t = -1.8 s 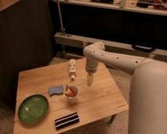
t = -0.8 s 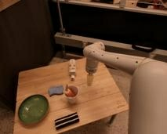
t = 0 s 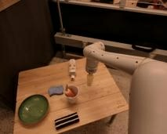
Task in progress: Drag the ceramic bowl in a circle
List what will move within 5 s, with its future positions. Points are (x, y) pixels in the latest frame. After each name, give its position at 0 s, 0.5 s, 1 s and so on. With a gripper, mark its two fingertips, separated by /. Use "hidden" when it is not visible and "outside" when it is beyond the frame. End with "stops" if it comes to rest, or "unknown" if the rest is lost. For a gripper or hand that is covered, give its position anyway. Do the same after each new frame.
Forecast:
robot's right gripper: (88, 84)/(88, 70) (88, 84)/(88, 70) (88, 84)/(88, 70) (88, 84)/(88, 70) (88, 84)/(88, 70) (88, 84)/(88, 70) (87, 83)/(84, 68) (86, 76)/(75, 60) (85, 72)/(70, 59) (76, 77)/(60, 68) (68, 79)/(52, 77)

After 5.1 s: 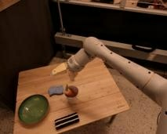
robot's right gripper: (68, 79)/(52, 77) (61, 78)/(41, 81) (52, 84)/(33, 88) (50, 90)/(32, 95) (48, 95)/(29, 101) (47, 98)/(28, 105) (49, 99)/(29, 106) (49, 100)/(30, 106) (48, 102)/(35, 106) (50, 103)/(36, 107) (47, 103)/(42, 105)

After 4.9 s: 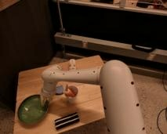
green ceramic bowl: (33, 109) (33, 110) (38, 108) (42, 108) (42, 112) (37, 121) (31, 119) (29, 115) (34, 108) (41, 110) (43, 118)
robot's right gripper: (48, 103)/(40, 105) (49, 104)/(44, 105) (53, 103)/(49, 104) (56, 100)/(52, 101) (57, 103)/(53, 105) (51, 109)/(46, 112) (42, 108)/(38, 110) (41, 104)/(36, 106) (47, 99)/(43, 101) (57, 101)/(54, 103) (56, 105)/(52, 108)

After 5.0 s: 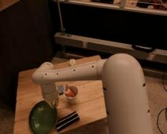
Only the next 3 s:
green ceramic bowl: (43, 118) (32, 120) (28, 118) (29, 112) (39, 105) (51, 109) (43, 117)
white cup with orange contents: (71, 94) (71, 94) (71, 94) (71, 94) (71, 94) (75, 94) (71, 95)
robot's right gripper: (56, 105)/(52, 108) (44, 107)/(40, 111) (40, 105)/(36, 108) (41, 101)/(37, 103) (54, 99)/(50, 100) (64, 100)/(60, 102) (54, 105)/(50, 108)

